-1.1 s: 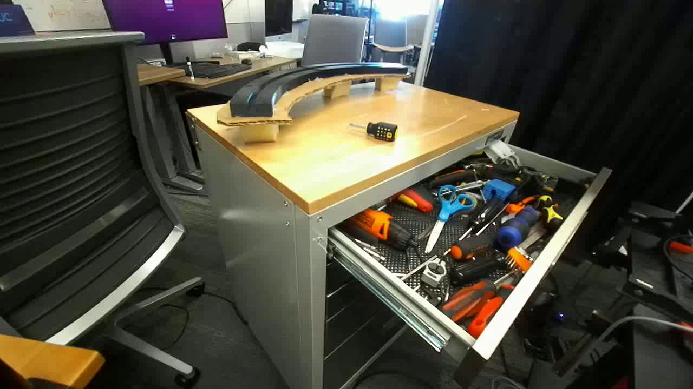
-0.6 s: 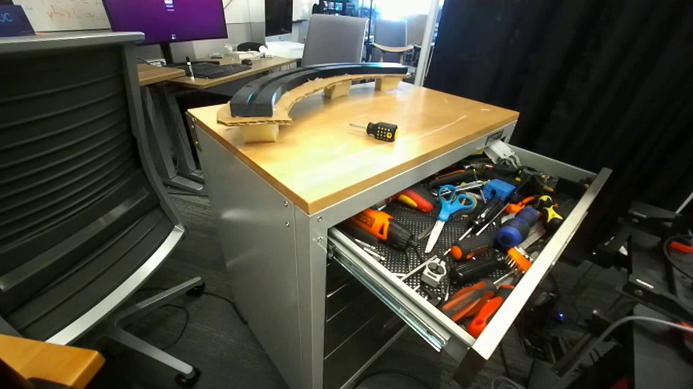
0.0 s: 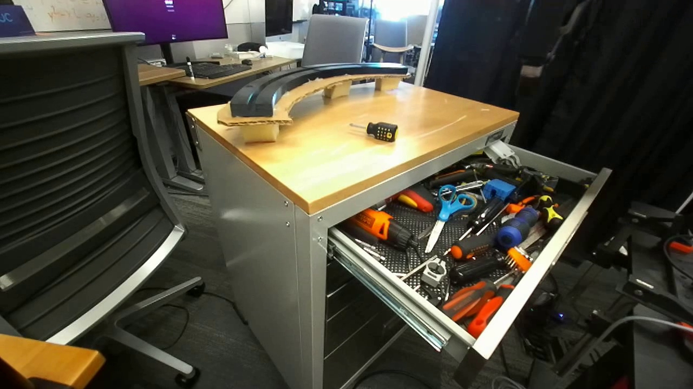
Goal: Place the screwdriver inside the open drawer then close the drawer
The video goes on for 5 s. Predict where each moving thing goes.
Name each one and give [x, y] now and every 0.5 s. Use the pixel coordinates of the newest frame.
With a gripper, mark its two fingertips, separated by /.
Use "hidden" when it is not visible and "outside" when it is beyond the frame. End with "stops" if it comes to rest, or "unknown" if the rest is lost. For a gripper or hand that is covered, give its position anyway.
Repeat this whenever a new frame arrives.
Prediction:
stubby black and yellow screwdriver: [377, 131] [377, 131] [377, 131] [378, 131] [379, 132] [391, 134] [410, 149] [430, 212] [442, 265] [434, 275] [430, 282]
gripper: [551, 74]/[526, 96] [459, 95]/[431, 113] [415, 117]/[390, 134] [408, 115]/[387, 132] [392, 131]/[379, 143] [398, 133]/[390, 139] [422, 148]/[413, 155] [451, 208]/[445, 221] [475, 215]/[457, 247] [571, 269]/[550, 318] [619, 307]/[608, 337]

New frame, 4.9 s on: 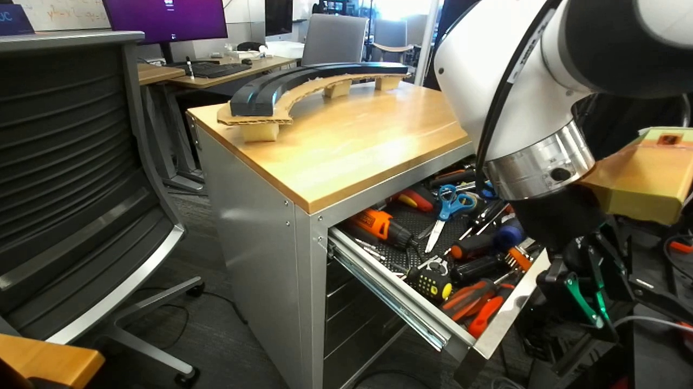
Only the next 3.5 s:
stubby black and yellow screwdriver: [430, 282] [425, 279] [401, 261] [371, 237] hidden hidden hidden hidden
metal tool drawer: [474, 240] [470, 238] [447, 229] [414, 218] [398, 211] [396, 210] stops
gripper: [621, 298]/[607, 338] [564, 314]/[561, 320] [512, 284]/[512, 285] [454, 243]/[453, 243] [413, 219]/[412, 220] [400, 209]/[400, 209] [405, 198]/[394, 211] [465, 147]/[442, 188]

